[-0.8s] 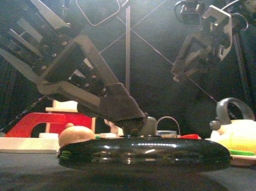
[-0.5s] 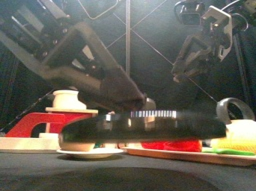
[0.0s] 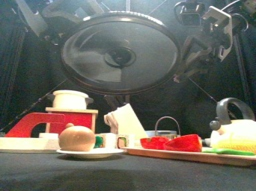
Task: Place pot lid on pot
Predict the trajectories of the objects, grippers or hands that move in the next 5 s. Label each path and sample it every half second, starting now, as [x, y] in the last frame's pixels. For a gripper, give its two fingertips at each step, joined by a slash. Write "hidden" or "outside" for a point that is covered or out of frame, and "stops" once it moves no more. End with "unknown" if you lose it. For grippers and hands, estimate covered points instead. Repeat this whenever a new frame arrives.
black pot lid: [121, 53] [107, 39] [96, 50] [86, 61] [77, 76] [71, 88] [70, 90] stops
left gripper: [121, 37]/[116, 44] [108, 30]/[103, 35] [97, 42]/[93, 46] [87, 54]/[83, 57] [79, 70]/[75, 71] [75, 83]/[71, 85] [73, 86]/[69, 87] [73, 87]/[69, 88] [74, 87]/[70, 88] stops
right gripper: [175, 79]/[178, 81] [175, 80]/[178, 82] [174, 82]/[177, 84] [174, 84]/[177, 86] [172, 87]/[175, 89] [170, 90]/[173, 92] stops

